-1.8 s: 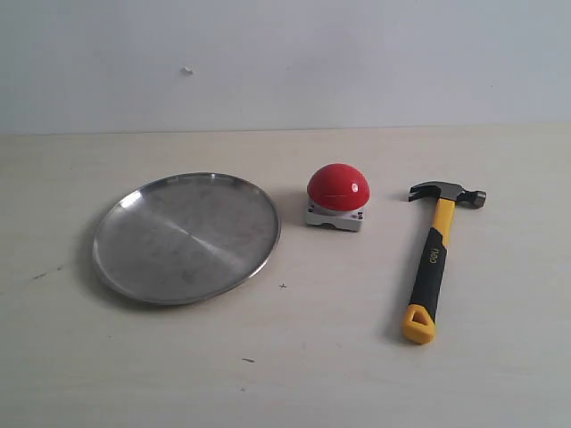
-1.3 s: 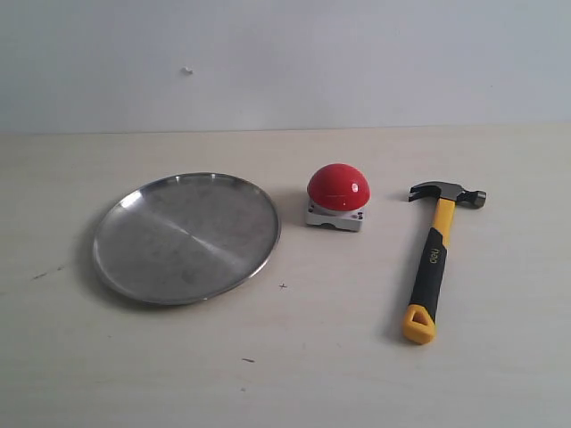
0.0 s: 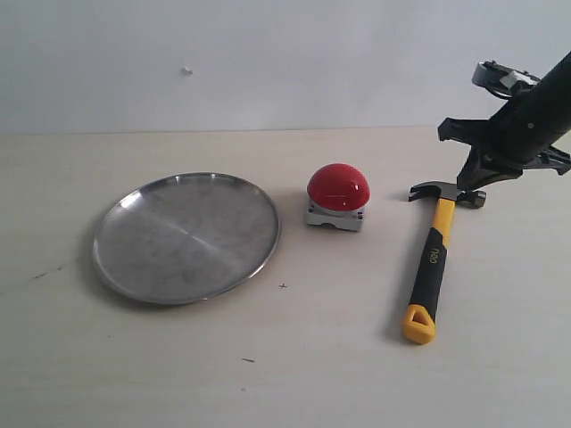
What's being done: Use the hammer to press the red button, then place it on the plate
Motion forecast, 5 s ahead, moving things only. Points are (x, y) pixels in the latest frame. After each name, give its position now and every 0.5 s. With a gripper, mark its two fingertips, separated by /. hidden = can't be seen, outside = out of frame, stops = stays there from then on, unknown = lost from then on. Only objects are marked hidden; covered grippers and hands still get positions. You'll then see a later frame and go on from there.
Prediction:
black and yellow claw hammer: (434, 256) (434, 256) (434, 256) (434, 256) (434, 256) (434, 256) (443, 255) (448, 243) (460, 175) (470, 100) (446, 106)
robot's right gripper: (460, 186)/(463, 187) (438, 190)/(470, 198) (428, 205)/(477, 219) (419, 211)/(465, 223) (428, 215)/(469, 225) (430, 215)/(471, 224) (436, 218)/(458, 223) (433, 209)/(455, 213) (439, 142)/(461, 147) outside outside

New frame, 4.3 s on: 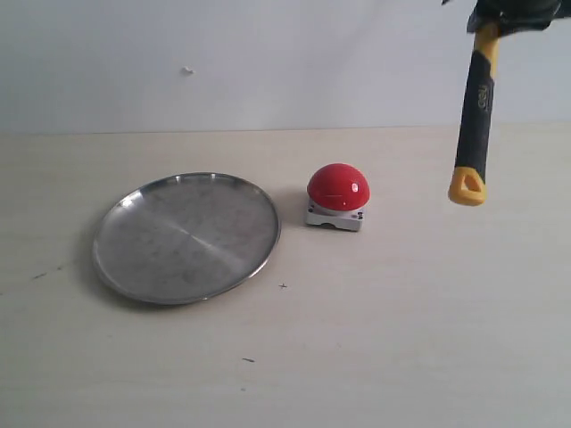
black and yellow claw hammer: (479, 98) (455, 104) (432, 110) (408, 116) (390, 116) (387, 107) stops
robot's left gripper: outside outside outside outside outside outside outside (12, 58)/(12, 58) outside (228, 140)/(229, 140) (291, 104)/(359, 151)
robot's right gripper: (472, 15)/(499, 21) outside (475, 11)/(500, 22) (446, 0)/(465, 16) outside/(447, 8) outside stops

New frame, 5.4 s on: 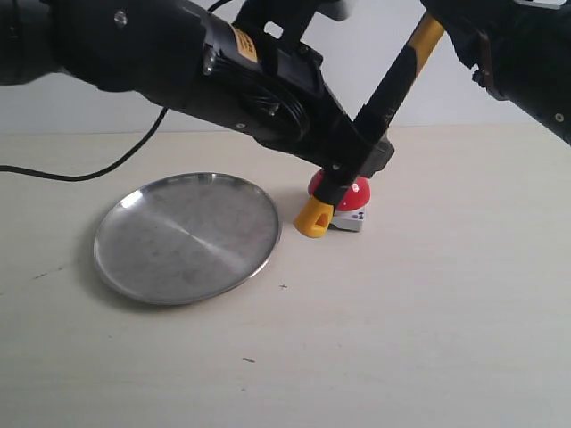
black and yellow claw hammer: (385, 108) (384, 107) (377, 102) (378, 103) (371, 98) (344, 94) (303, 108) (245, 140) (247, 185) (278, 200) (283, 212)
robot's left gripper: (314, 114)/(385, 161) (329, 140)/(390, 181) (351, 156)/(372, 171) (356, 156)/(377, 171) (357, 155)/(378, 165) (332, 142)/(352, 150) (287, 164)/(306, 172) (220, 190)/(239, 199) (234, 229)/(252, 237) (272, 238)/(289, 247) (271, 252)/(287, 261)

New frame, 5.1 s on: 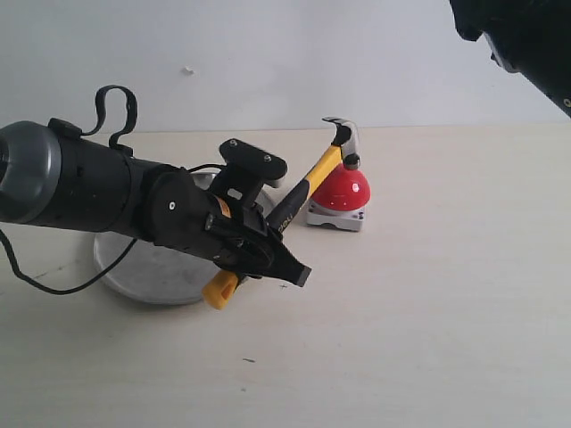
black and yellow claw hammer: (283, 214) (283, 213) (207, 97) (167, 26) (267, 137) (285, 189) (257, 170) (223, 136) (128, 146) (100, 152) (60, 157)
robot's left gripper: (271, 252)/(287, 261) (270, 250)/(287, 259) (250, 100)/(271, 108) outside (269, 180)/(287, 189) (272, 247)/(289, 255) (264, 147)/(284, 155) (218, 188)/(239, 190) (145, 199)/(165, 197) (104, 197)/(125, 191) (81, 204)/(101, 194)

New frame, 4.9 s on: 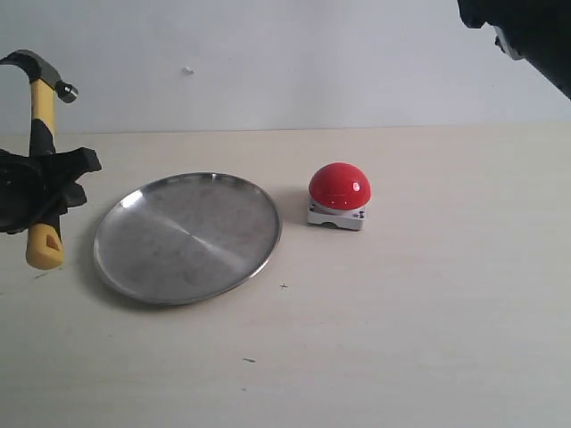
black and yellow claw hammer: (42, 159) (132, 149) (203, 146) (197, 173) (191, 200) (186, 211) (187, 216) (193, 218) (194, 218) (200, 224) (204, 228)
robot's left gripper: (71, 205)/(91, 195) (208, 140)/(223, 132) (225, 193)/(237, 183) (232, 231)/(241, 220) (216, 235)/(226, 223) (204, 248)/(215, 238) (213, 246)/(226, 239) (206, 253)/(221, 247) (207, 253)/(221, 248) (201, 254)/(227, 243) (172, 169)/(190, 168)

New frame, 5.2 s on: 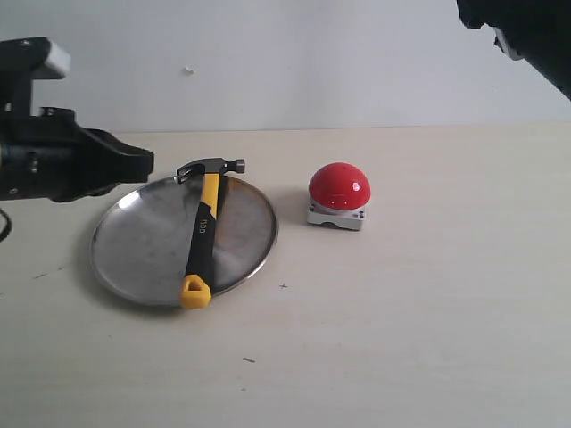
robot's left gripper: (138, 156)/(139, 156) outside outside outside outside stops

